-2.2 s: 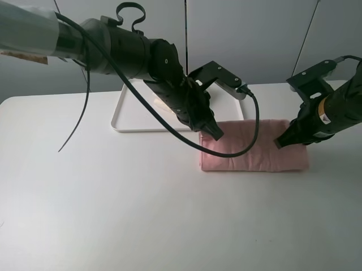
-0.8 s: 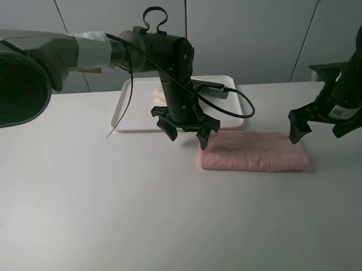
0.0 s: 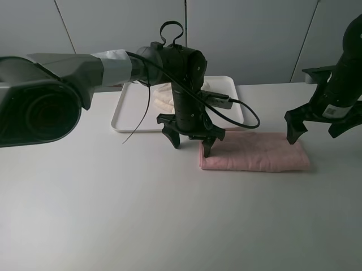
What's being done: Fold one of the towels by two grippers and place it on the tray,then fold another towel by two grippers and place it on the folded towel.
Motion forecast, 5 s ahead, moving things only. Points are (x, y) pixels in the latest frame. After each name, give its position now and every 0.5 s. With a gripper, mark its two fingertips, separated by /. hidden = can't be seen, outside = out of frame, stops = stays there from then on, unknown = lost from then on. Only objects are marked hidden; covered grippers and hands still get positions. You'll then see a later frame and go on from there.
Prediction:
pink towel: (254, 151) (254, 151) (254, 151) (253, 151) (254, 151) (251, 148) (238, 148) (227, 149) (222, 149) (219, 149) (219, 147)
left gripper: (176, 148)/(206, 158) (176, 148)/(206, 158) (176, 148)/(205, 158) (176, 148)/(205, 158) (177, 149)/(206, 158) (177, 149)/(206, 159) (177, 148)/(205, 159) (175, 148)/(204, 158) (175, 144)/(204, 152) (175, 116)/(204, 118) (174, 85)/(203, 81)
right gripper: (291, 144)/(333, 138) (288, 158)/(328, 152) (281, 159)/(321, 158) (283, 158)/(300, 157) (287, 155)/(291, 153) (281, 144)/(285, 142) (255, 138)/(259, 138) (235, 137)/(239, 138) (226, 140)/(230, 141) (222, 141)/(226, 143) (213, 124)/(224, 138)

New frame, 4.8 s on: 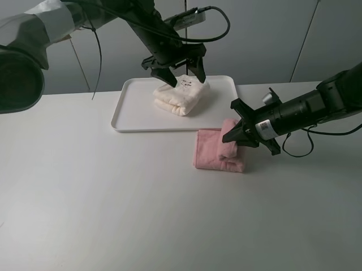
pink towel: (219, 148) (219, 146) (219, 146) (219, 146) (218, 146) (218, 133) (209, 101) (185, 85) (167, 73) (171, 87) (172, 86)
left gripper: (174, 87)/(203, 82) (173, 84)/(202, 79) (176, 84)/(204, 78) (177, 83)/(205, 78) (177, 83)/(205, 78) (166, 82)/(194, 79) (144, 87)/(166, 87) (133, 102)/(145, 99) (123, 115)/(127, 109) (123, 114)/(127, 108) (116, 103)/(120, 96)
right gripper: (222, 140)/(226, 142) (203, 106)/(222, 134) (239, 113)/(264, 137) (233, 130)/(255, 155) (226, 145)/(234, 152) (228, 130)/(232, 133) (219, 93)/(223, 96) (195, 76)/(199, 80) (174, 64)/(179, 70) (175, 71)/(190, 90) (207, 43)/(236, 55)

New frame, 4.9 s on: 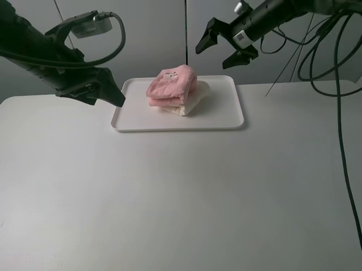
left gripper: (120, 107)/(124, 100) (82, 94)/(86, 84) (15, 124)/(18, 111) outside outside outside outside outside outside outside outside
right gripper: (196, 51)/(223, 67) (262, 24)/(295, 26) (317, 86)/(321, 97) outside outside outside outside outside outside outside outside

